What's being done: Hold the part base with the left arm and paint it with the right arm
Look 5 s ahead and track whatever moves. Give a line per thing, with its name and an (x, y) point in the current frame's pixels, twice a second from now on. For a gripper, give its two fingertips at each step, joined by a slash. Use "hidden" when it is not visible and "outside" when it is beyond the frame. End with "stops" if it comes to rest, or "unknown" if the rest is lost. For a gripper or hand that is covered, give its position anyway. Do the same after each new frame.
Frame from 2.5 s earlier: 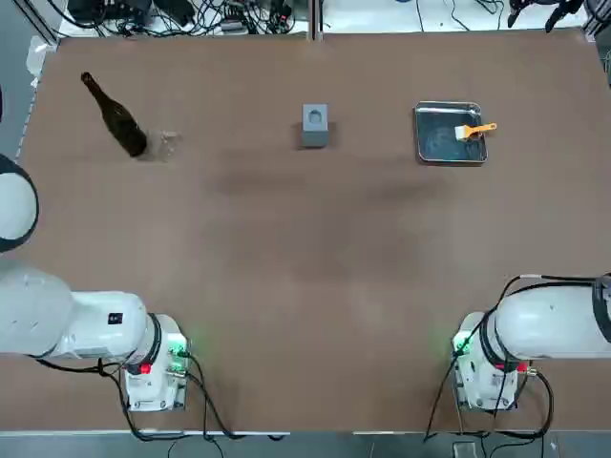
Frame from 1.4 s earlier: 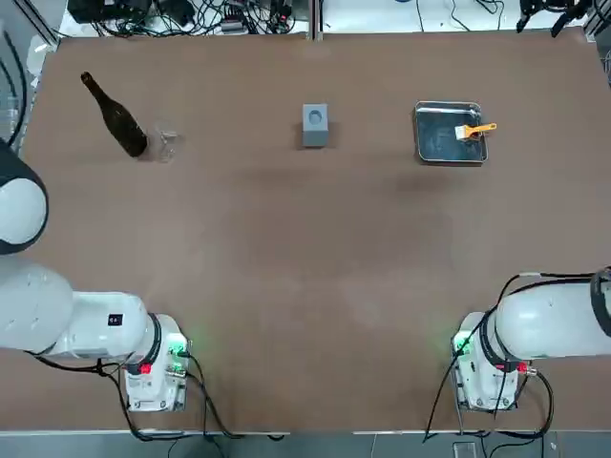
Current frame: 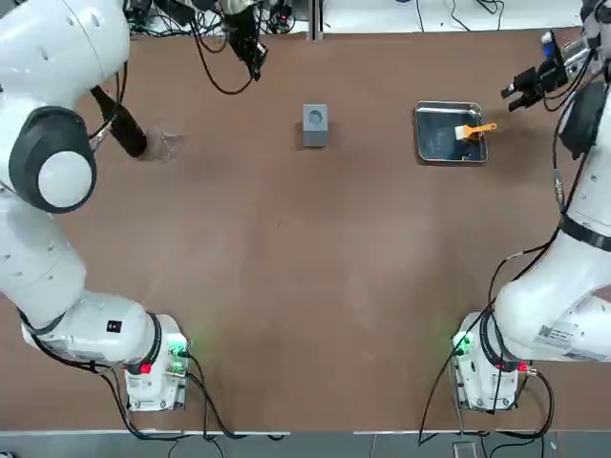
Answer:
orange paintbrush: (474, 131) (474, 131) (474, 131) (474, 131) (474, 131) (474, 131) (474, 131) (476, 131) (478, 126) (486, 110) (476, 90)
left gripper: (256, 80)/(261, 75) (268, 92)/(273, 87) (278, 96)/(284, 92) (289, 102)/(295, 96) (302, 110)/(308, 102) (303, 114)/(310, 106) (302, 117)/(310, 109) stops
right gripper: (502, 94)/(510, 109) (497, 101)/(504, 115) (490, 113)/(495, 126) (486, 117)/(491, 130) (483, 123)/(487, 134) (482, 125)/(486, 132) (484, 125)/(486, 131) (487, 125)/(490, 131) (491, 118)/(494, 124) (497, 100)/(501, 107) (484, 74)/(489, 80)

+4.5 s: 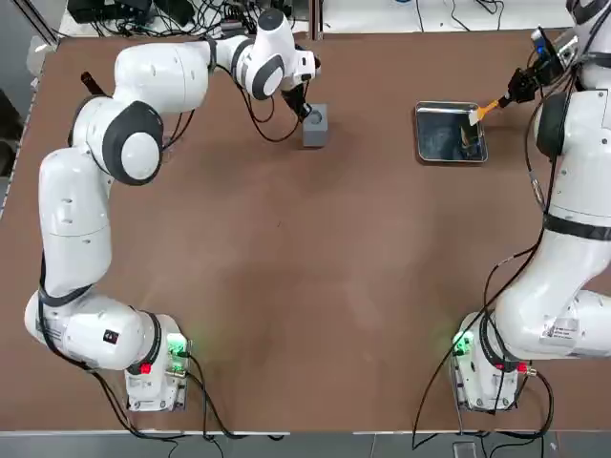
orange paintbrush: (486, 110) (476, 90) (474, 102) (466, 113) (449, 119) (450, 120) (456, 120) (467, 119) (483, 115) (468, 104) (427, 79)
right gripper: (497, 100)/(501, 107) (484, 74)/(489, 80) (478, 91)/(482, 95) (468, 103)/(473, 107) (451, 109)/(455, 113) (452, 110)/(456, 114) (458, 110)/(462, 115) (469, 109)/(473, 114) (486, 104)/(490, 109) (473, 92)/(478, 96) (434, 67)/(439, 72)

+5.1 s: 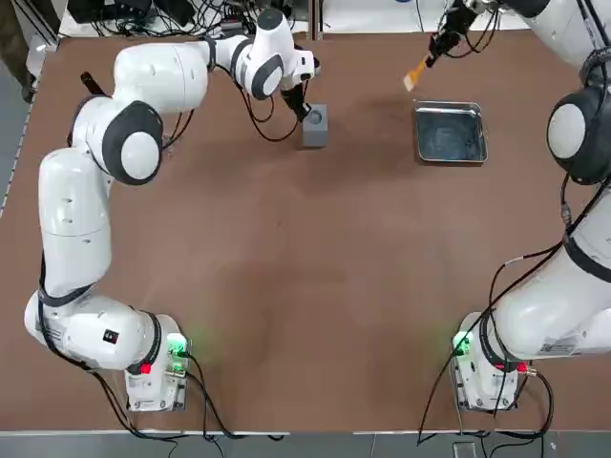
orange paintbrush: (417, 73) (390, 62) (373, 65) (368, 68) (358, 84) (351, 95) (347, 103) (346, 112) (346, 122) (346, 131) (346, 133)
right gripper: (425, 61)/(430, 67) (397, 54)/(401, 61) (382, 61)/(385, 68) (378, 66)/(381, 73) (368, 81)/(370, 89) (361, 92)/(362, 100) (357, 100)/(356, 107) (356, 109)/(355, 116) (355, 118)/(354, 126) (355, 127)/(355, 135) (357, 129)/(356, 137)

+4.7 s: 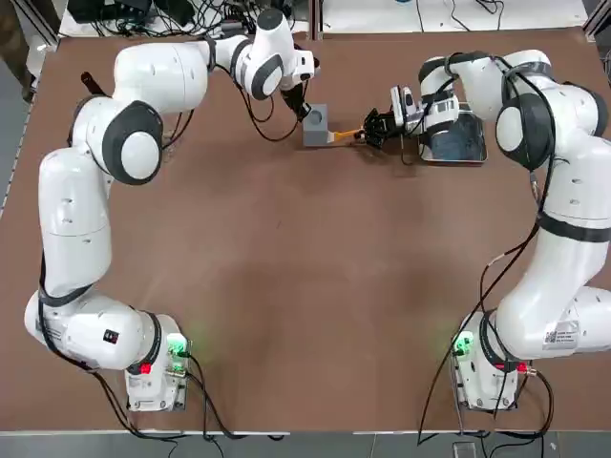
orange paintbrush: (346, 134) (346, 133) (345, 127) (344, 118) (344, 104) (354, 91) (384, 81) (427, 77) (460, 90) (472, 111) (477, 124)
right gripper: (356, 130)/(355, 137) (357, 128)/(357, 136) (356, 123)/(355, 131) (354, 115)/(353, 122) (354, 101)/(354, 108) (365, 89)/(365, 96) (395, 78)/(396, 85) (439, 71)/(441, 78) (473, 82)/(476, 90) (484, 103)/(488, 110) (488, 115)/(492, 122)

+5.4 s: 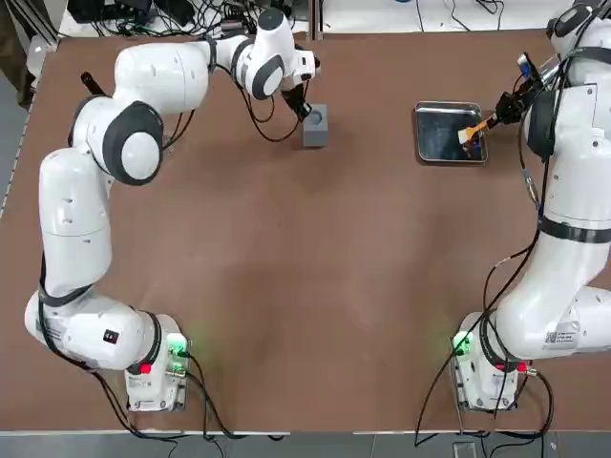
left gripper: (302, 122)/(309, 114) (302, 122)/(309, 114) (302, 122)/(309, 114) (302, 122)/(309, 114) (302, 122)/(309, 114) (302, 122)/(309, 114) (302, 122)/(309, 114) (302, 122)/(309, 114) (291, 104)/(298, 95) (278, 82)/(284, 72) (233, 58)/(238, 48)
right gripper: (486, 120)/(490, 128) (487, 120)/(491, 127) (486, 122)/(490, 129) (485, 123)/(489, 130) (486, 122)/(490, 130) (490, 119)/(496, 127) (499, 110)/(510, 118) (509, 101)/(523, 110) (515, 74)/(537, 80) (520, 42)/(551, 45) (528, 26)/(565, 27)

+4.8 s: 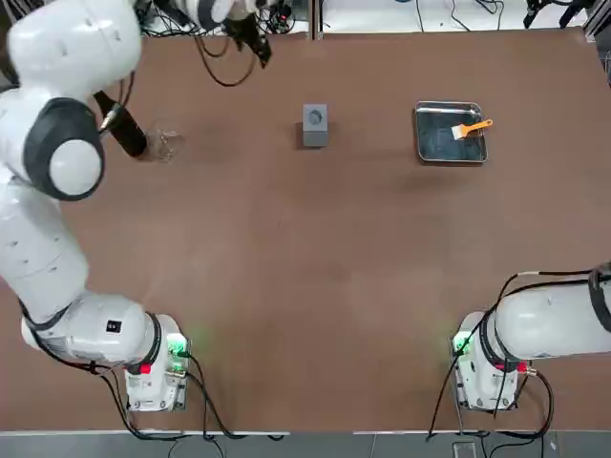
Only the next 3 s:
left gripper: (264, 69)/(269, 59) (186, 43)/(191, 32) outside outside outside outside outside
right gripper: (526, 28)/(561, 29) (531, 24)/(571, 25) stops

